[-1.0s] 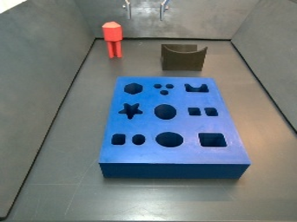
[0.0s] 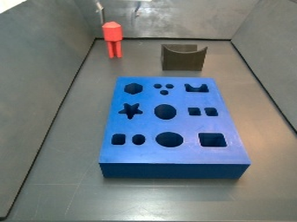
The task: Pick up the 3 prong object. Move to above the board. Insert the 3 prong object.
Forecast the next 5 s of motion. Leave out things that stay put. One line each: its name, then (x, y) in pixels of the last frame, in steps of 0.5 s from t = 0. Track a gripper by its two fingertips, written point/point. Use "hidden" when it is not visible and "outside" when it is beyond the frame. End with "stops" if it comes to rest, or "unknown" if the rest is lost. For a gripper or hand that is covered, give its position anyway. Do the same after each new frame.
red three-prong peg: (113, 39) (114, 39) (115, 38) (114, 39) (110, 25) (107, 11) (103, 2) hidden hidden hidden hidden
gripper: (133, 26)/(106, 24) (123, 33)/(107, 33) (122, 32)/(110, 32) (121, 33)/(109, 33) (118, 29)/(107, 29) (114, 7)/(102, 8) outside outside outside outside outside

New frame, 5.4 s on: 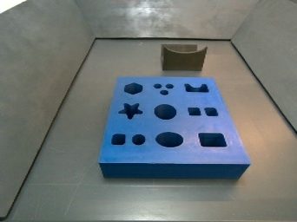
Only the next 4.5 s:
red three-prong peg: hidden hidden hidden (149, 8) (154, 28) (159, 44) (161, 55) (163, 64) (163, 72) (160, 85)
gripper: outside outside outside outside (168, 22)/(146, 18) (173, 45)/(156, 39) (175, 53)/(162, 46) (173, 62)/(163, 54) (169, 69)/(162, 60) (168, 93)/(155, 71)

